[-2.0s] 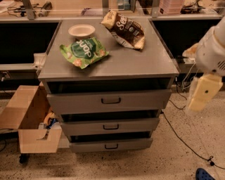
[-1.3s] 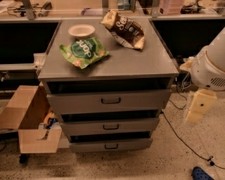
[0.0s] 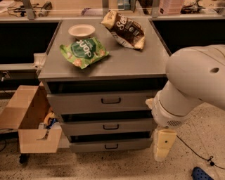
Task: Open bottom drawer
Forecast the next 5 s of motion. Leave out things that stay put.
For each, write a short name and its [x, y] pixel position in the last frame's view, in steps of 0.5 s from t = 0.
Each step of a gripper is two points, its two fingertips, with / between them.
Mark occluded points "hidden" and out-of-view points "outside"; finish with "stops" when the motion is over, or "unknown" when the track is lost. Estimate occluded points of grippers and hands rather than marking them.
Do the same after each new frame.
robot gripper with yellow fingers: [146, 102]/[159, 160] [144, 103]/[158, 160] [139, 108]/[155, 162] [132, 117]/[149, 166] [130, 126]/[145, 170] [130, 131]/[143, 173] [130, 131]/[143, 172] [130, 133]/[143, 171] [130, 138]/[142, 172] [130, 141]/[142, 172] [131, 140]/[142, 170]

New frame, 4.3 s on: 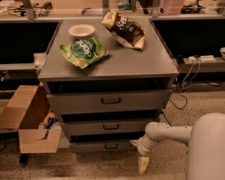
gray drawer with black handle: [111, 142] [111, 142] [111, 142] [111, 142] [111, 142] [111, 142] [111, 144] [111, 146] [111, 148] [111, 150] [111, 151]
robot gripper with yellow fingers: [130, 141]/[142, 173] [130, 140]/[142, 171] [131, 139]/[142, 169] [132, 139]/[141, 166] [132, 138]/[139, 162] [133, 137]/[136, 158] [134, 139]/[134, 152] [133, 142]/[134, 150] [134, 145]/[135, 154] [136, 151]/[137, 158] [136, 153]/[137, 159]

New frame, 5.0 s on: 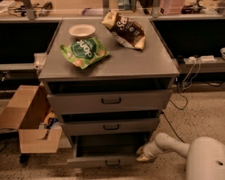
gray drawer with black handle: [111, 151] [111, 151] [111, 151] [111, 151] [111, 151] [111, 151] [111, 152] [111, 157] [111, 159] stops
robot gripper with yellow fingers: [136, 153]/[137, 159] [137, 150]/[138, 162] [137, 141]/[141, 170] [137, 142]/[142, 172] [135, 144]/[142, 174] [135, 150]/[142, 176] [136, 154]/[140, 174] [139, 164]/[141, 174] [141, 169]/[142, 176] [141, 170]/[143, 178] [141, 171]/[144, 179]

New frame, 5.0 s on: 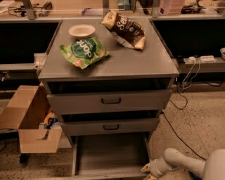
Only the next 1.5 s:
robot gripper with yellow fingers: [141, 171]/[144, 179] [141, 159]/[148, 179] [139, 156]/[148, 179] [137, 154]/[149, 179]

